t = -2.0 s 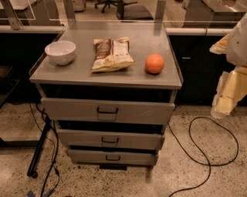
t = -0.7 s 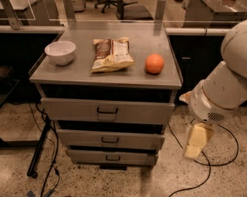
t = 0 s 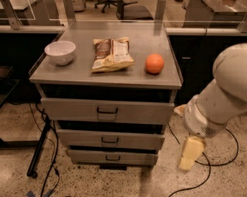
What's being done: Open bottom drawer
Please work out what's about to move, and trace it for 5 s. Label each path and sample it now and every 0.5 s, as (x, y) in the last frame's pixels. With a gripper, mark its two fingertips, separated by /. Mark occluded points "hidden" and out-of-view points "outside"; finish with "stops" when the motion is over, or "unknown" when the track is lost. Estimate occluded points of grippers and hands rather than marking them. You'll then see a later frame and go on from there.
robot gripper with yellow fingers: (174, 110)/(182, 170) (169, 124)/(175, 183) (167, 127)/(172, 185) (162, 134)/(166, 188) (158, 140)/(160, 191) (153, 147)/(155, 194) (151, 155)/(150, 195) (149, 158)/(146, 195) (150, 158)/(144, 195) (149, 158)/(143, 195) (146, 160)/(140, 195)

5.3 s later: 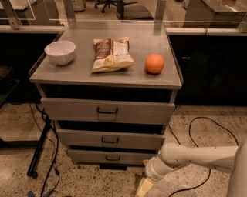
robot gripper with yellow fingers: (144, 162)/(138, 195) (145, 161)/(135, 194) (144, 159)/(134, 192) (143, 157)/(132, 189) (142, 155)/(131, 186) (142, 153)/(130, 183) (140, 152)/(128, 180) (139, 151)/(127, 178) (139, 150)/(126, 176) (138, 150)/(125, 174) (138, 149)/(125, 171)

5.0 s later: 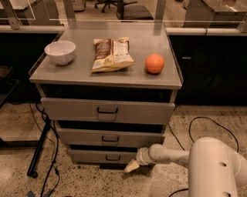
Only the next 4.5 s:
gray drawer with black handle: (113, 155) (113, 155) (113, 156) (112, 157) (112, 158) (111, 162) (111, 164) (111, 166) (110, 169) (110, 172)
robot gripper with yellow fingers: (138, 149)/(125, 171) (138, 150)/(126, 175) (138, 152)/(126, 177) (138, 153)/(126, 179) (138, 154)/(127, 181) (145, 160)/(133, 186) (147, 163)/(134, 190) (147, 166)/(134, 194) (150, 172)/(137, 195) (154, 176)/(140, 195)

